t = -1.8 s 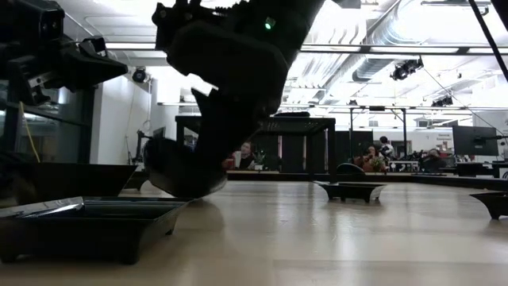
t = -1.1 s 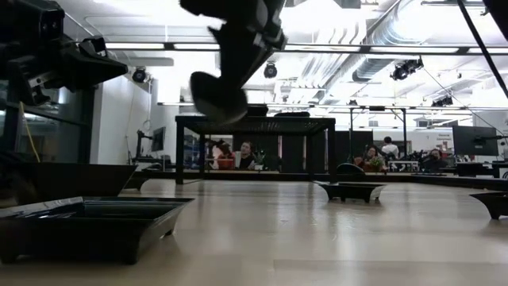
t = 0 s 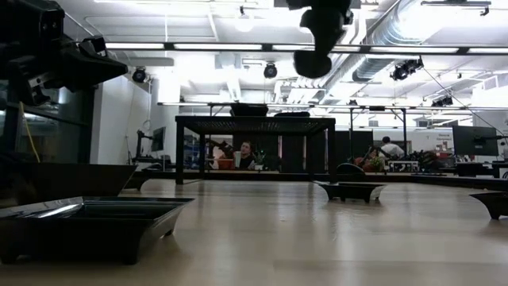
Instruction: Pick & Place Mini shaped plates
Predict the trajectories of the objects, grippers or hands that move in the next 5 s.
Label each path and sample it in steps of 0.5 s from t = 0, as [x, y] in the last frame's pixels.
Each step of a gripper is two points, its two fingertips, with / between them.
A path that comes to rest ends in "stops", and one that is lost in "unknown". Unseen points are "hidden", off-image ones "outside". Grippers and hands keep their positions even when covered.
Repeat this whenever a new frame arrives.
round black mini bowl: [313, 64] [305, 85] [296, 97] [291, 107] [291, 109] [293, 111] [295, 114] stops
robot's right gripper: [319, 66]/[319, 66] [309, 86]/[309, 86] [299, 98]/[299, 98] [296, 109]/[296, 109] [298, 111]/[298, 110] [296, 112]/[298, 111] [293, 106]/[297, 104] [300, 86]/[303, 86] [347, 80]/[350, 88] [451, 100]/[459, 112] outside

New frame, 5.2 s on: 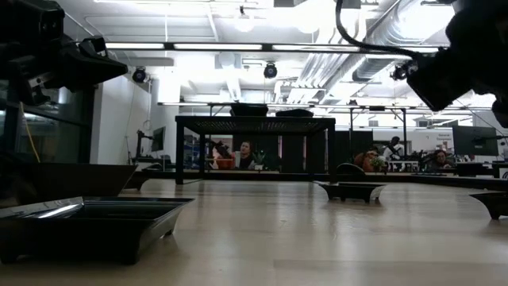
square black mini plate: [504, 205] [504, 205] [504, 205] [504, 205] [504, 205] [506, 206] [477, 196] [399, 163] [310, 94] [251, 61] [236, 43]
robot's left gripper: [123, 72]/[123, 72] [123, 72]/[123, 72] [123, 72]/[123, 72] [123, 72]/[123, 72] [126, 75]/[126, 75] [126, 75]/[126, 76] [126, 75]/[126, 76] [125, 73]/[124, 73] [126, 65]/[125, 64] [132, 47]/[123, 39] [151, 50]/[142, 38]
robot's right gripper: outside outside outside outside outside outside outside [410, 146]/[410, 146] [330, 89]/[330, 89] [261, 53]/[261, 53] [250, 34]/[250, 34]

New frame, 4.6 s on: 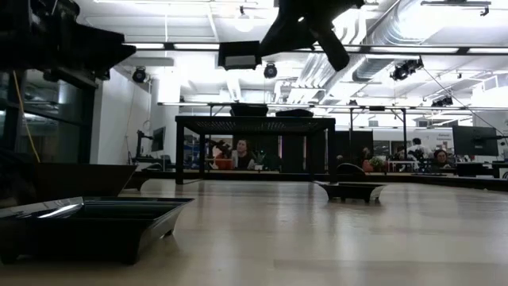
square black mini plate: [240, 55] [235, 40] [233, 38] [235, 55] [231, 64] [231, 60] [235, 46] [236, 31] [236, 21] stops
robot's left gripper: [134, 44]/[122, 34] [156, 50]/[148, 37] [191, 45]/[188, 31] [205, 13]/[192, 10] [201, 11]/[187, 34] [199, 28]/[190, 34] [196, 35]/[200, 21] [212, 29]/[219, 11] [213, 26]/[219, 15] stops
robot's right gripper: [257, 53]/[257, 53] [249, 30]/[249, 30] [249, 31]/[249, 31] [256, 53]/[256, 53] [247, 63]/[247, 63] [245, 59]/[245, 59] [253, 36]/[253, 36] [252, 20]/[252, 20] stops

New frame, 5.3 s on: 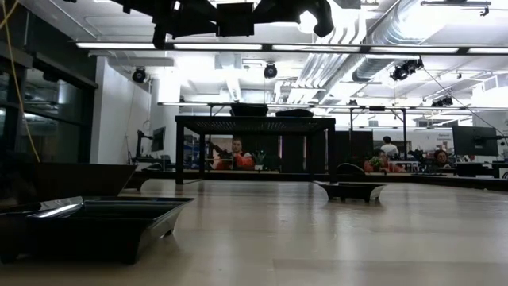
square black mini plate: [235, 20] [234, 20] [234, 21] [222, 43] [209, 70] [195, 98] [201, 107] [202, 110] [202, 111] [203, 113] [204, 115]
robot's left gripper: [217, 26]/[222, 17] [220, 21]/[220, 20] [220, 21]/[220, 21] [220, 20]/[220, 20] [197, 67]/[197, 67] [186, 97]/[186, 97] [192, 108]/[192, 108] [192, 111]/[192, 110] [191, 111]/[191, 111] [189, 115]/[194, 109] [193, 103]/[198, 94]
robot's right gripper: [251, 19]/[251, 19] [251, 20]/[251, 20] [249, 19]/[249, 19] [241, 14]/[250, 22] outside/[270, 12] outside outside/[289, 6] outside/[291, 9] outside/[291, 9] outside/[291, 9] outside/[295, 5]

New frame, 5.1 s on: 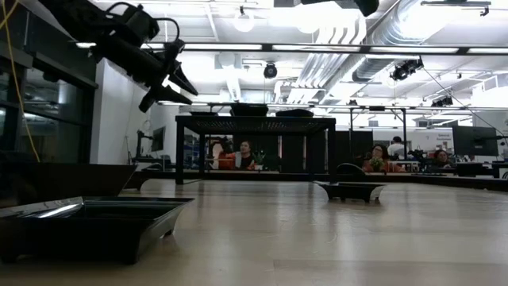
black footed mini plate: [350, 191] [350, 191] [350, 191] [350, 191] [350, 191] [350, 191] [350, 191] [350, 191] [348, 191] [346, 191] [339, 191]
robot's left gripper: [192, 100]/[197, 92] [188, 66]/[190, 58] [186, 32]/[187, 22] [176, 21]/[175, 11] [169, 12]/[165, 0] [160, 31]/[158, 20] [157, 37]/[154, 29] stops
robot's right gripper: outside/[299, 1] outside/[322, 14] [345, 37]/[351, 52] [377, 111]/[393, 128] [375, 134]/[393, 152] [375, 179]/[398, 196] [374, 185]/[397, 199] [367, 185]/[389, 199] [360, 189]/[381, 202] [369, 198]/[377, 202] [357, 190]/[360, 192]

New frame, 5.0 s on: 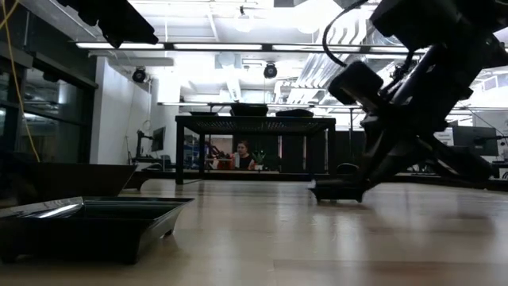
black footed mini plate: [339, 191] [277, 121] [253, 60] [229, 46] [233, 30] [235, 25] [236, 27] [235, 25] [232, 25] [232, 27] [232, 30]
robot's left gripper: [156, 39]/[152, 31] [159, 35]/[155, 27] [190, 39]/[187, 30] [201, 37]/[201, 25] [204, 37]/[206, 26] [209, 23]/[212, 12] outside outside/[200, 6] [210, 1]/[201, 16] [215, 13]/[205, 29] [213, 15]/[207, 26]
robot's right gripper: [357, 190]/[360, 192] [297, 125]/[298, 126] [271, 70]/[271, 71] [246, 47]/[246, 48] [247, 23]/[247, 23] [251, 26]/[252, 27] stops

